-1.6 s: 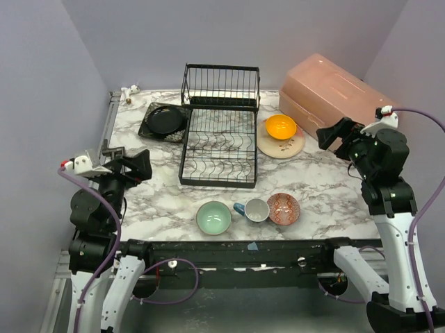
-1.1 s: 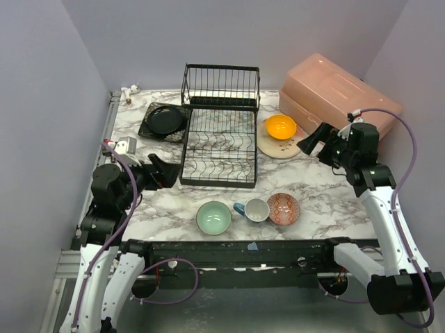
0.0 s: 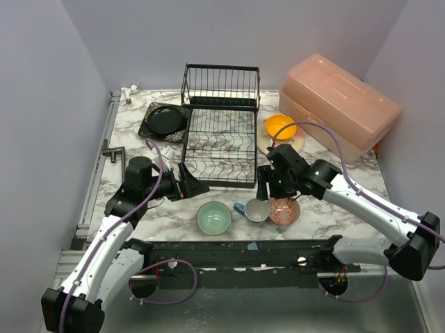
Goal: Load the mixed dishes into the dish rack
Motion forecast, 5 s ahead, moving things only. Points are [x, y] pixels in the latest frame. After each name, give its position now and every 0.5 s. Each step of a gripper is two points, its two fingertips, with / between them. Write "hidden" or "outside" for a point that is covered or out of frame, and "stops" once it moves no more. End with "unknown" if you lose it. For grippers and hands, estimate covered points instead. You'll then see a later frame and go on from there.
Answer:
blue mug: [254, 210] [254, 210] [254, 210] [252, 210] [250, 200] [249, 182] [238, 178] [231, 184] [229, 179] [217, 166] [201, 157]
robot's left gripper: [195, 190]/[209, 187] [204, 195]/[218, 193] [207, 197]/[222, 195] [207, 197]/[222, 194] [207, 198]/[221, 195] [215, 189]/[225, 186] [227, 197]/[227, 180] [232, 196]/[233, 189] [234, 196]/[234, 195] [222, 182]/[223, 181] [199, 174]/[201, 174]
robot's right gripper: [258, 196]/[275, 194] [264, 210]/[276, 208] [261, 210]/[270, 208] [263, 209]/[265, 209] [264, 198]/[265, 197] [262, 173]/[263, 173] [247, 166]/[247, 165] [238, 171]/[238, 169] [238, 172]/[240, 169] [239, 185]/[253, 166] [256, 184]/[276, 174]

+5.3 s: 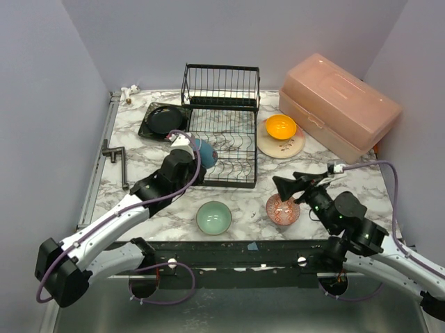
blue mug: [204, 154] [209, 146] hidden hidden hidden [206, 146] [205, 146] [204, 146] [203, 141] [199, 129] [202, 121]
robot's left gripper: [203, 169]/[205, 168] [208, 158]/[210, 158] [213, 151]/[215, 150] [207, 159]/[209, 158] [201, 166]/[217, 163] [194, 162]/[216, 160] [156, 175]/[180, 181] [142, 185]/[166, 192] stops
robot's right gripper: [275, 175]/[293, 172] [291, 172]/[310, 170] [302, 172]/[320, 173] [296, 174]/[315, 176] [278, 179]/[297, 181] [244, 182]/[263, 184] [206, 167]/[218, 164] [202, 164]/[210, 161] [202, 155]/[204, 154] [198, 143]/[200, 142] [196, 132]/[203, 130]

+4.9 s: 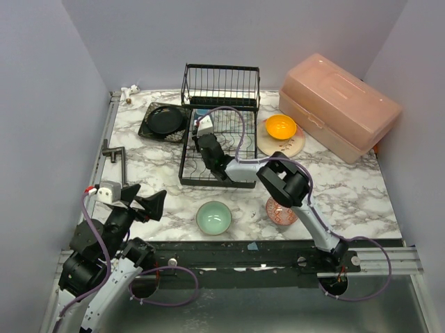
pale green bowl: [213, 218] [213, 218] [213, 218] [213, 218] [213, 218] [213, 218] [214, 218] [216, 210] [213, 194] [212, 188] [213, 189]
robot's left gripper: [139, 185]/[164, 190] [139, 184]/[164, 189] [141, 182]/[167, 187] [155, 180]/[180, 185] [198, 198]/[217, 200] [195, 203]/[215, 204] [201, 216]/[207, 216] [206, 208]/[206, 208] [204, 189]/[204, 189] stops
robot's right gripper: [198, 134]/[203, 133] [197, 141]/[210, 136] [205, 144]/[222, 139] [223, 167]/[245, 162] [240, 180]/[262, 175] [234, 199]/[251, 193] [226, 207]/[242, 203] [227, 207]/[238, 203] [221, 196]/[228, 192] [219, 194]/[228, 192] [216, 190]/[224, 188]

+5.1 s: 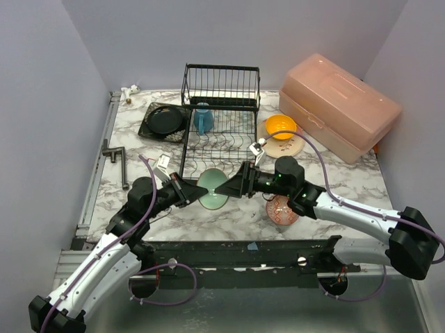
pale green bowl: [213, 189] [211, 189] [209, 185] [225, 151] hidden [239, 136] stops
robot's left gripper: [207, 189]/[207, 189] [204, 190]/[207, 189] [182, 180]/[200, 179] [152, 178]/[177, 184] [145, 178]/[171, 184] [146, 176]/[172, 183] [147, 175]/[173, 181] [148, 175]/[174, 181] [149, 175]/[175, 181] [179, 184]/[197, 188] [241, 207]/[259, 211]
robot's right gripper: [216, 190]/[222, 189] [214, 190]/[220, 191] [212, 183]/[221, 186] [225, 151]/[241, 152] [231, 150]/[248, 148] [229, 139]/[246, 138] [229, 138]/[246, 137] [228, 142]/[249, 140] [232, 150]/[255, 145] [265, 160]/[288, 157] [283, 160]/[306, 160]

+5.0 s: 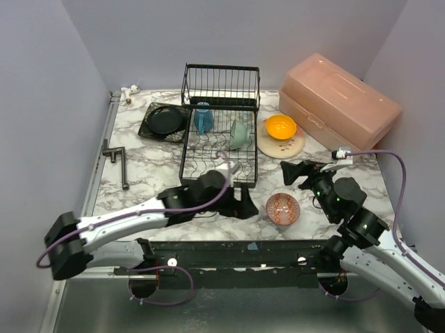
red and blue patterned bowl: [283, 209] [283, 209] [283, 209] [283, 211] [264, 205] [233, 191] [202, 177] [203, 178] [207, 181] [211, 182] [212, 180]
robot's left gripper: [240, 207]/[258, 211] [266, 205]/[284, 209] [262, 204]/[275, 209] [265, 209]/[270, 211] [257, 206]/[257, 206] [213, 183]/[213, 183] [187, 174]/[187, 174] [198, 182]/[198, 182] [201, 183]/[201, 183] [202, 184]/[202, 184] [190, 184]/[201, 180]
robot's right gripper: [283, 160]/[306, 160] [294, 165]/[317, 166] [293, 164]/[315, 166] [294, 165]/[317, 167] [294, 163]/[317, 165] [269, 169]/[292, 172] [222, 189]/[235, 184] [219, 186]/[223, 181] [215, 185]/[223, 183] [213, 185]/[218, 185] [212, 187]/[216, 188]

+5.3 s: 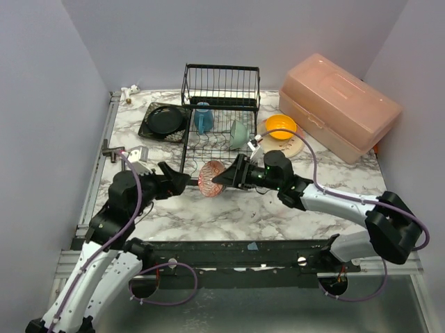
red and blue patterned bowl: [213, 178] [223, 170] [234, 163] [237, 162] stops
robot's left gripper: [170, 178]/[188, 175] [132, 178]/[158, 176] [131, 178]/[157, 176] [131, 177]/[157, 175] [132, 177]/[158, 175] [133, 176]/[160, 176] [134, 176]/[160, 175] [135, 176]/[161, 176] stops
robot's right gripper: [214, 179]/[222, 181] [223, 154]/[237, 155] [230, 162]/[246, 160] [230, 163]/[246, 160] [229, 164]/[251, 161] [239, 159]/[263, 156] [282, 134]/[300, 146] [275, 133]/[289, 146] [285, 134]/[292, 146] [287, 138]/[289, 143] [296, 146]/[296, 146]

